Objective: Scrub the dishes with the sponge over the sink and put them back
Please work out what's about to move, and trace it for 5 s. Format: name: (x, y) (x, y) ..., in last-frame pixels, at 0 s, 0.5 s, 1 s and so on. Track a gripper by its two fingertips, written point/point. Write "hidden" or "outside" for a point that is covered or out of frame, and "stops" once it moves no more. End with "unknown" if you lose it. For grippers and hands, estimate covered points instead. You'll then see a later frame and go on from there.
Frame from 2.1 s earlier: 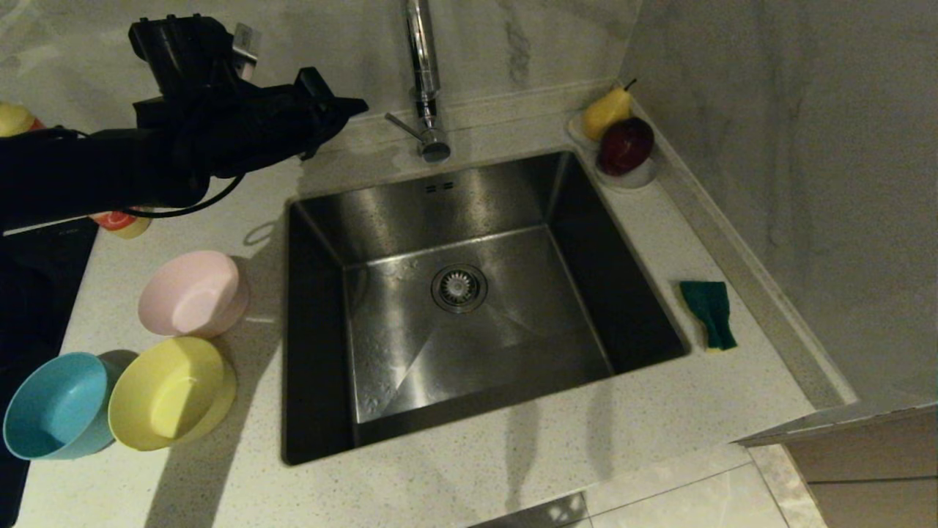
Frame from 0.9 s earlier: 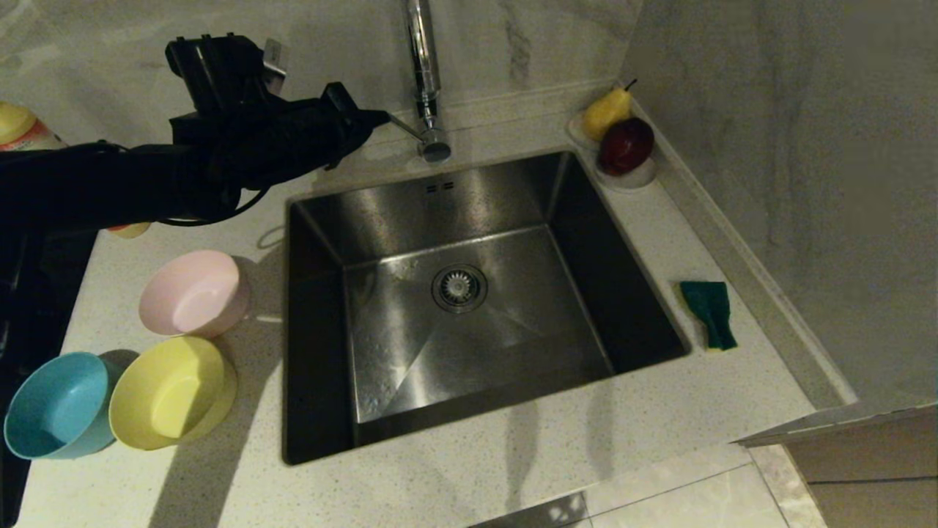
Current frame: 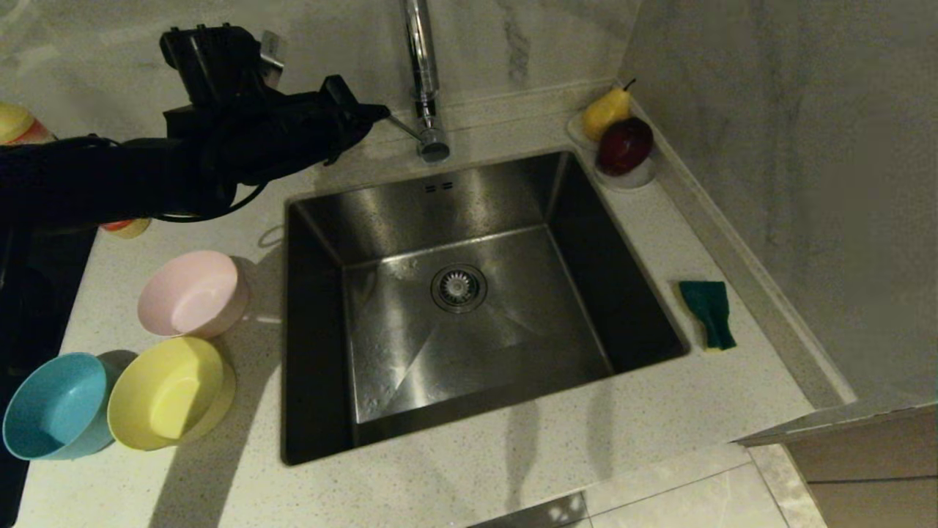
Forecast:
robot's left gripper: (383, 111)/(383, 111) (381, 100)/(381, 100) (386, 111)/(387, 111) (390, 120)/(391, 119) (391, 122)/(391, 122) (394, 140)/(394, 139) (358, 108)/(358, 108) (286, 71)/(287, 71) (57, 96)/(58, 95) outside outside

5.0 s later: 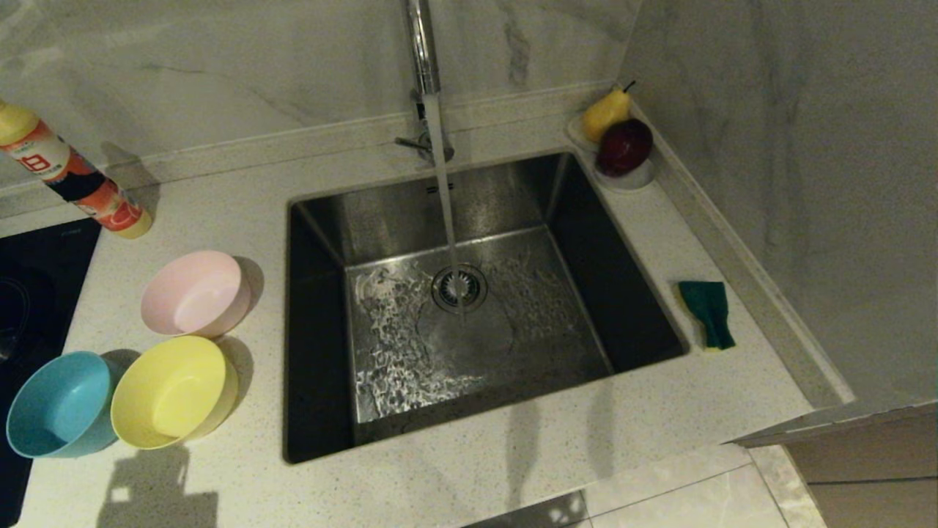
robot's right gripper: outside outside outside outside outside outside outside (932, 417)/(935, 416) (825, 413)/(872, 393) (748, 398)/(812, 376) (723, 398)/(792, 376)

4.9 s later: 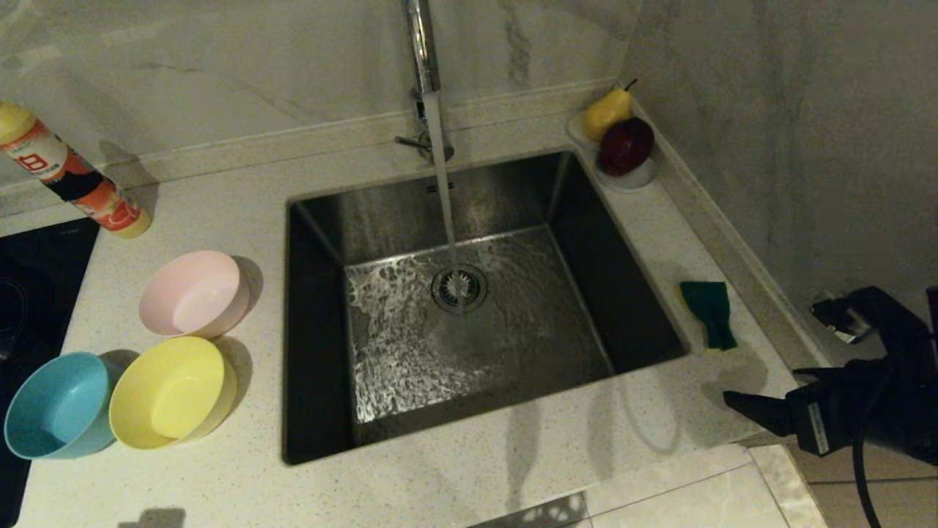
green and yellow sponge: (708, 312) (708, 312) (708, 312) (708, 312) (708, 312) (708, 312) (708, 312) (719, 308) (739, 301) (708, 309) (678, 317)
robot's right gripper: (728, 400)/(797, 377) (711, 401)/(780, 375) (700, 400)/(770, 373) (691, 388)/(761, 363) (685, 361)/(754, 340) (688, 359)/(748, 341) (714, 350)/(719, 348) (719, 341)/(720, 340) (746, 339)/(748, 338) (707, 369)/(708, 368) (691, 360)/(692, 360)

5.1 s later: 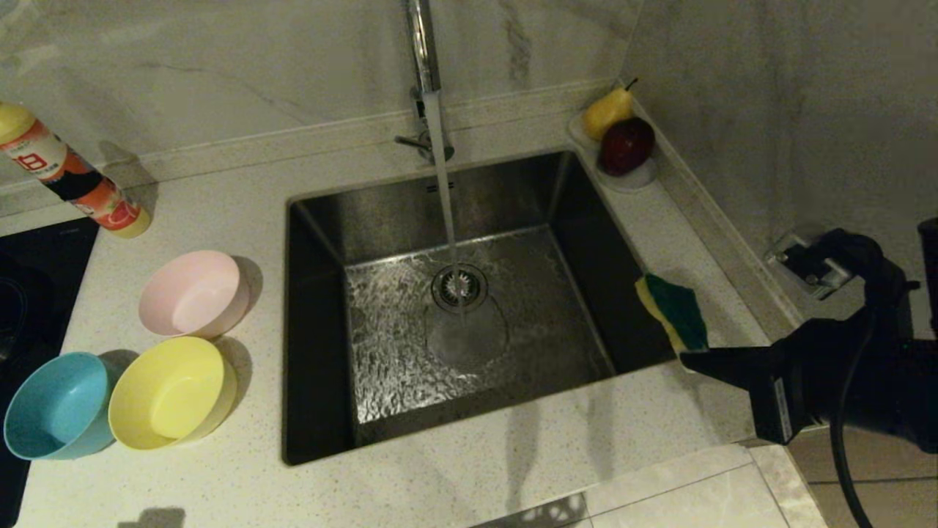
green and yellow sponge: (674, 318) (665, 334) (655, 349) (652, 348) (646, 343) (636, 345) (627, 351) (621, 350) (618, 356) (614, 360) (609, 356)
robot's left gripper: outside outside outside outside outside outside outside/(27, 306) outside/(45, 366) outside/(47, 391) outside/(71, 406) (1, 484)/(79, 412)
robot's right gripper: (688, 362)/(689, 361) (684, 382)/(685, 382) (669, 393)/(671, 392) (667, 399)/(668, 399) (656, 386)/(657, 385) (651, 385)/(652, 384) (639, 391)/(641, 391) (634, 390)/(635, 390) (630, 396)/(631, 395) (627, 398)/(628, 397) (620, 397)/(621, 397)

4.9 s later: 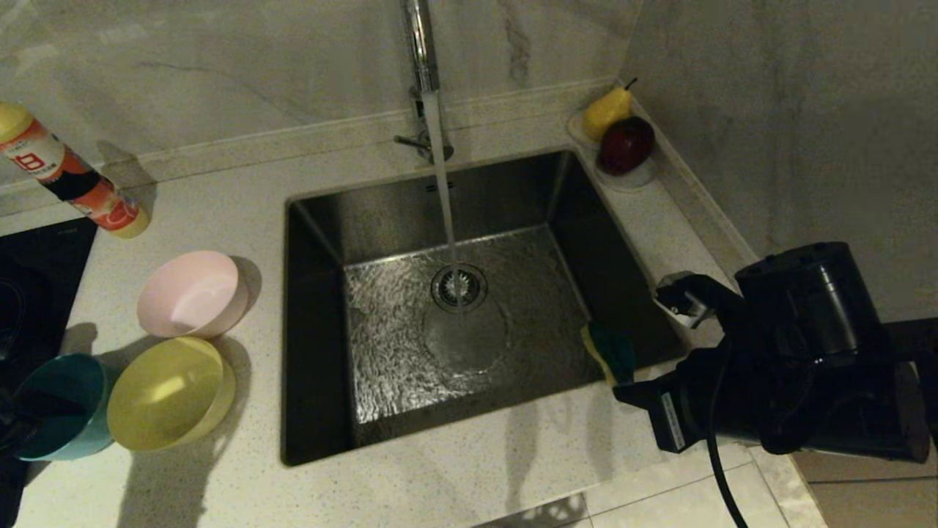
green and yellow sponge: (610, 356) (604, 356) (606, 356) (604, 358) (604, 358) (604, 357) (613, 348) (622, 340) (627, 339) (636, 337) (643, 334)
blue bowl: (63, 406) (62, 406) (67, 392) (56, 361) (27, 286) (11, 215) (167, 213) (317, 213) (392, 233) (423, 242) (430, 247)
robot's left gripper: (0, 484)/(79, 412) (16, 461)/(61, 418) (32, 429)/(33, 427) (17, 417)/(19, 415) outside outside (112, 210)/(113, 209) (288, 237)/(289, 236) (361, 251)/(362, 250) (388, 255)/(389, 254) (395, 261)/(396, 260)
robot's right gripper: (621, 397)/(622, 396) (615, 395)/(616, 394) (617, 394)/(619, 394) (615, 397)/(616, 397) (615, 399)/(616, 398) (616, 396)/(617, 396) (618, 391)/(619, 390) (630, 380)/(632, 379) (637, 383)/(638, 383) (647, 384)/(648, 383) (652, 384)/(654, 384)

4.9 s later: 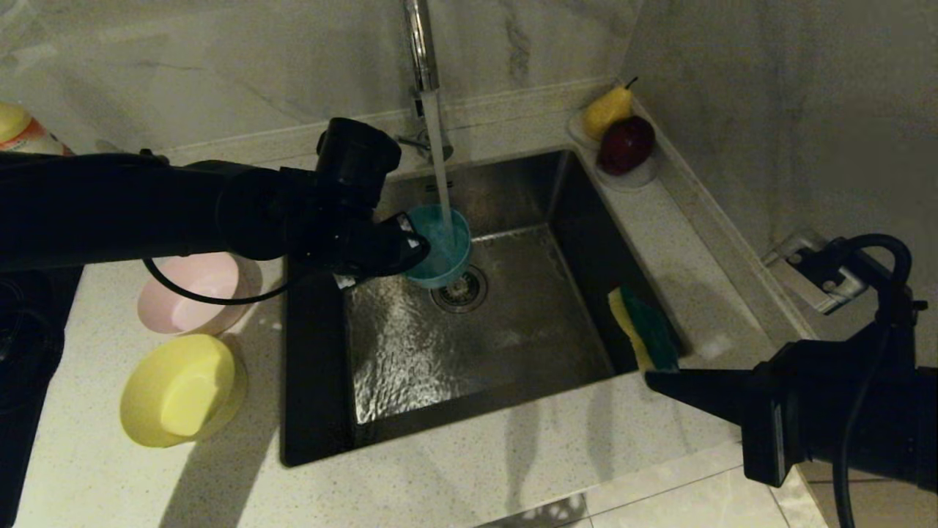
green and yellow sponge: (643, 333) (643, 337) (645, 342) (642, 345) (636, 355) (632, 361) (628, 366) (625, 371) (633, 381) (570, 340) (485, 314)
blue bowl: (431, 246) (427, 248) (389, 218) (345, 173) (325, 123) (314, 132) (304, 150) (294, 169) (276, 345) (281, 337) (321, 324)
robot's left gripper: (395, 260)/(396, 260) (390, 261)/(391, 260) (356, 239)/(357, 238) (301, 182)/(303, 182) (285, 127)/(287, 126) (254, 95)/(256, 94) (210, 81)/(212, 81) (246, 151)/(248, 151) (238, 322)/(239, 322) (242, 312)/(244, 312) (282, 305)/(283, 306)
robot's right gripper: (652, 384)/(653, 383) (653, 388)/(655, 387) (655, 393)/(656, 392) (653, 392)/(654, 392) (647, 401)/(649, 401) (638, 413)/(639, 413) (630, 422)/(631, 421) (636, 416)/(637, 416) (648, 427)/(648, 426) (587, 385)/(588, 385) (497, 347)/(498, 347)

